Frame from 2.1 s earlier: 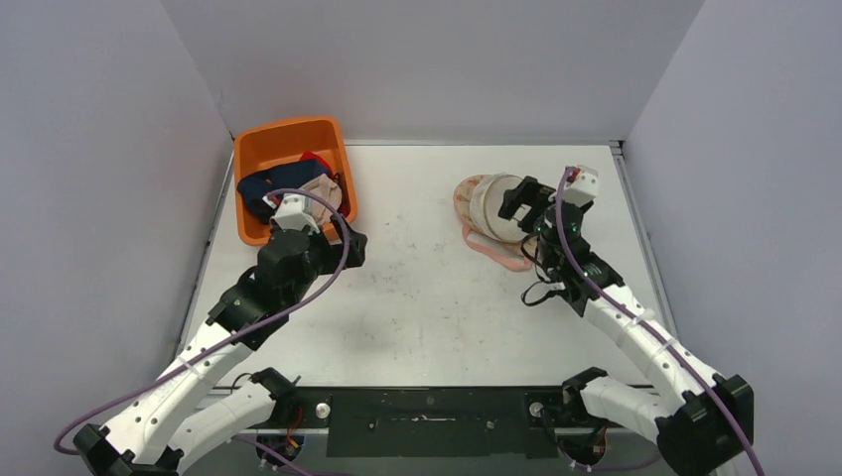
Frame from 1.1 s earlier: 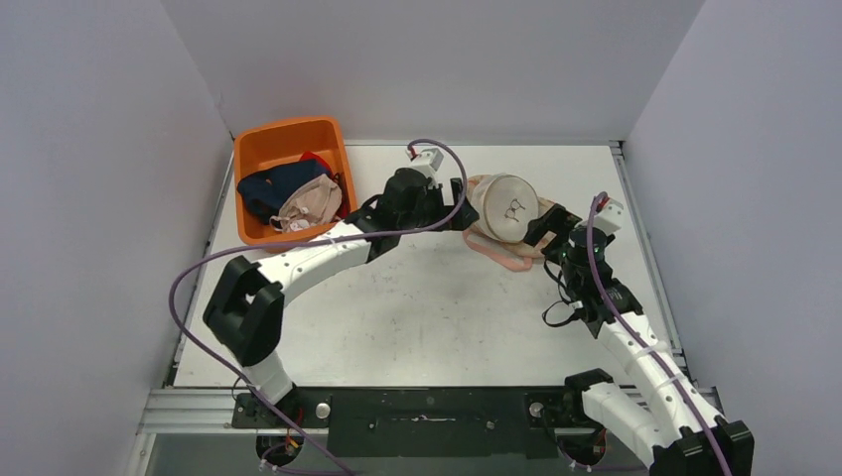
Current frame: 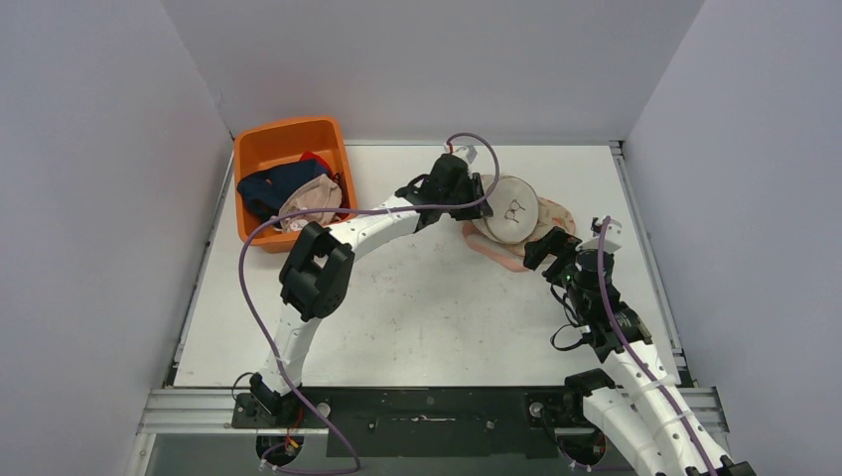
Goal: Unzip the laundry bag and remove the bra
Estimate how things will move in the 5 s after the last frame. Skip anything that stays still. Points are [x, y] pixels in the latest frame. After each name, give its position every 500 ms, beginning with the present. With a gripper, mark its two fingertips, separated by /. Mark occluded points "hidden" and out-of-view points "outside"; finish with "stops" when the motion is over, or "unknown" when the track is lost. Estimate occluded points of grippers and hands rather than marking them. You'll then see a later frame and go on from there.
round white mesh laundry bag: [505, 209] [493, 214] [433, 231] [435, 286] [434, 291] [432, 292] [429, 291] [439, 281] [446, 280] stops
robot's left gripper: [484, 214]/[491, 213] [479, 210]/[480, 210] [431, 220]/[432, 220] [418, 282]/[419, 282] [408, 284]/[410, 284] [406, 288]/[407, 288] [401, 290]/[402, 289] [407, 272]/[424, 267] [383, 291]/[409, 281] [397, 309]/[421, 298] [418, 304]/[432, 297]
robot's right gripper: [528, 244]/[563, 259] [528, 240]/[560, 254] [493, 215]/[520, 212] [478, 265]/[501, 261] [465, 291]/[486, 290] [458, 288]/[472, 289] [455, 288]/[457, 288] [465, 279]/[466, 279] [472, 282]/[474, 283] stops

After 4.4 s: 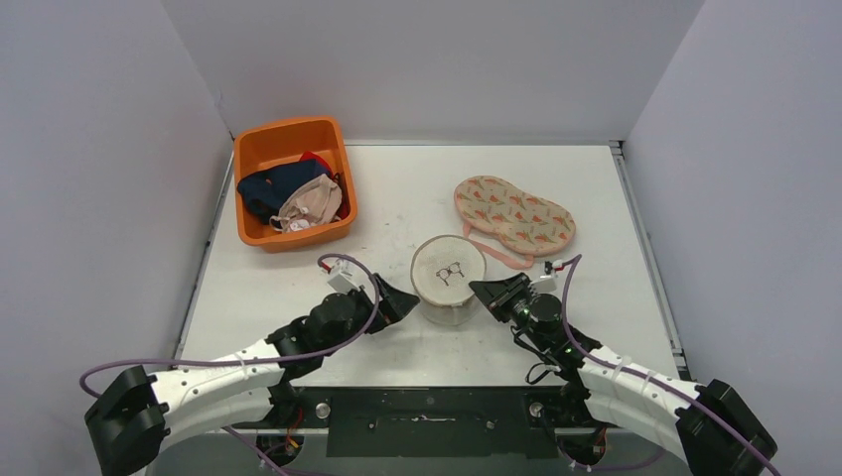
round white mesh laundry bag: [449, 279] [448, 280] [448, 280] [437, 279] [423, 276] [417, 276] [415, 277] [414, 277] [415, 277] [418, 276] [434, 276]
robot's left gripper: [393, 308]/[418, 297] [416, 305]/[431, 298] [427, 296]/[431, 294] [421, 291]/[422, 290] [407, 276]/[408, 275] [401, 279]/[402, 277] [399, 278]/[400, 277] [400, 278]/[400, 277] [399, 279]/[400, 278] [402, 280]/[403, 278] [413, 281]/[415, 280]
robot's right gripper: [471, 283]/[472, 285] [469, 284]/[470, 286] [469, 287]/[470, 289] [458, 279]/[483, 284] [442, 298]/[468, 287] [435, 302]/[451, 291] [431, 300]/[443, 292] [431, 297]/[437, 292] [432, 297]/[434, 295] [443, 292]/[445, 290] [460, 297]/[463, 296]

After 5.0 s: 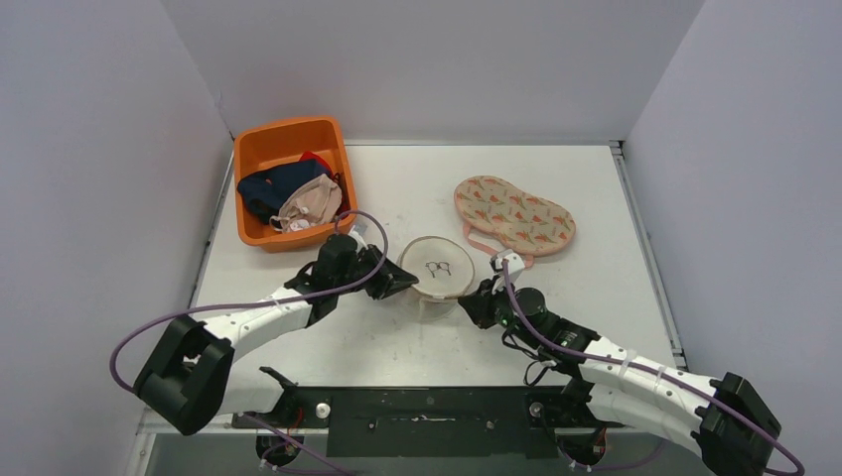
round white mesh laundry bag: [435, 276] [439, 274] [442, 272] [445, 271] [445, 270] [440, 267] [423, 268] [411, 272] [402, 273] stops
robot's left gripper: [415, 280]/[416, 278] [426, 252]/[436, 243] [406, 288]/[428, 276] [419, 288]/[432, 280] [429, 281]/[431, 280] [428, 276]/[429, 275] [414, 266]/[416, 264] [404, 269]/[405, 267] [396, 266]/[398, 264] stops
robot's right gripper: [461, 298]/[463, 297] [454, 304]/[457, 303] [447, 306]/[450, 305] [439, 304]/[442, 303] [440, 303]/[443, 302] [433, 306]/[459, 295] [430, 304]/[451, 289] [421, 302]/[433, 289] [415, 299]/[425, 288] [412, 291]/[421, 281] [412, 288]/[419, 281]

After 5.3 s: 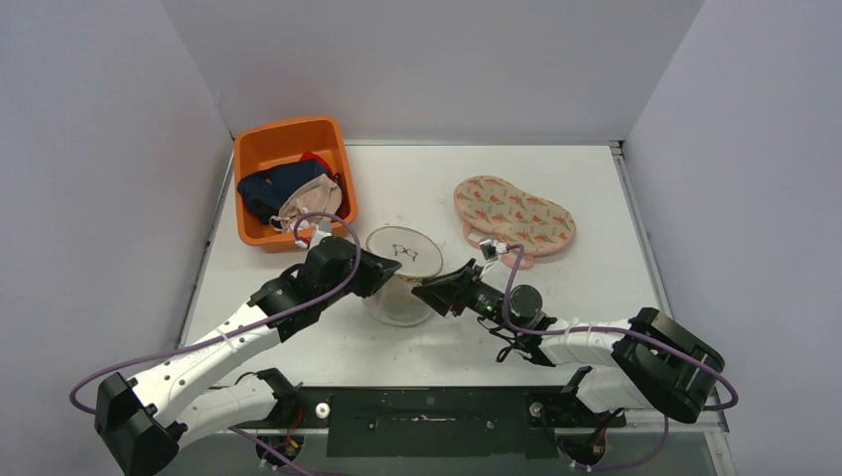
round white mesh laundry bag: [401, 275] [401, 275] [403, 276] [403, 276] [403, 276] [403, 276] [405, 276] [418, 274] [432, 272] stops
robot's left gripper: [397, 266]/[398, 263] [396, 266]/[398, 264] [398, 267]/[399, 265] [398, 267]/[400, 264] [398, 267]/[400, 264] [398, 267]/[400, 265] [399, 268]/[400, 265] [409, 271]/[410, 269] [423, 272]/[425, 271] [409, 277]/[429, 264] [395, 295]/[414, 282]
robot's right gripper: [413, 287]/[418, 281] [416, 288]/[422, 281] [416, 291]/[423, 283] [415, 290]/[421, 283] [417, 290]/[420, 286] [418, 289]/[421, 287] [419, 289]/[421, 288] [433, 294]/[435, 292] [458, 298]/[461, 297] [449, 307]/[452, 306] [431, 306]/[433, 305]

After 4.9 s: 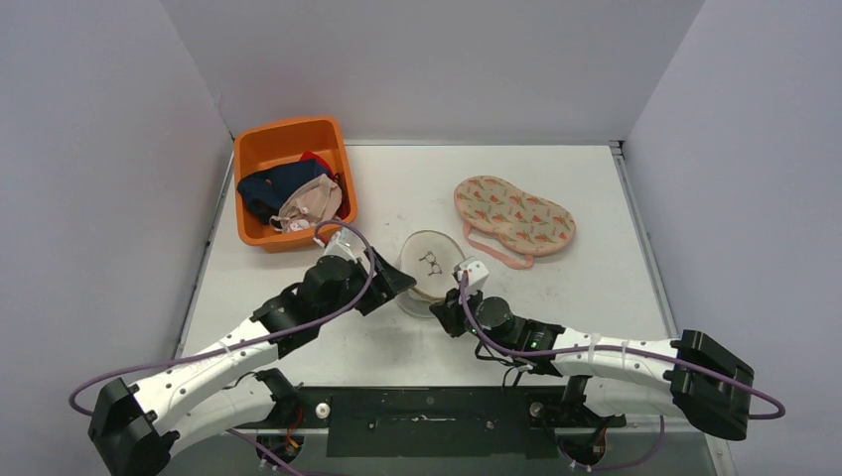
robot's left gripper: [394, 292]/[413, 279] [402, 293]/[413, 284] [410, 285]/[412, 284] [412, 281]/[413, 280] [418, 280]/[421, 277] [402, 293]/[419, 281] [415, 303]/[427, 294] [422, 293]/[423, 292] [419, 288]/[421, 287] [412, 277]/[413, 276] [401, 284]/[418, 271]

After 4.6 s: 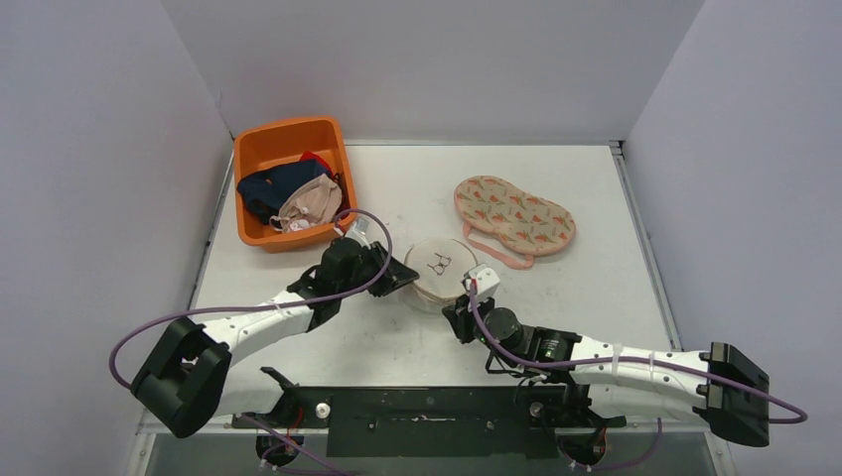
robot's left gripper: [413, 277]/[417, 273] [396, 289]/[412, 276] [406, 308]/[423, 296] [417, 293]/[423, 289] [416, 286]/[417, 285] [410, 279]/[411, 278] [400, 275]/[417, 264] [402, 302]/[423, 290] [412, 298]/[420, 292] [415, 285]/[417, 284] [408, 281]/[410, 280]
robot's right gripper: [444, 309]/[447, 307] [438, 313]/[441, 311] [430, 316]/[432, 314] [428, 315]/[431, 313] [435, 312]/[438, 310] [449, 309]/[452, 307] [446, 308]/[449, 307] [431, 313]/[434, 311] [424, 313]/[427, 310] [431, 311]/[434, 308] [442, 308]/[445, 307]

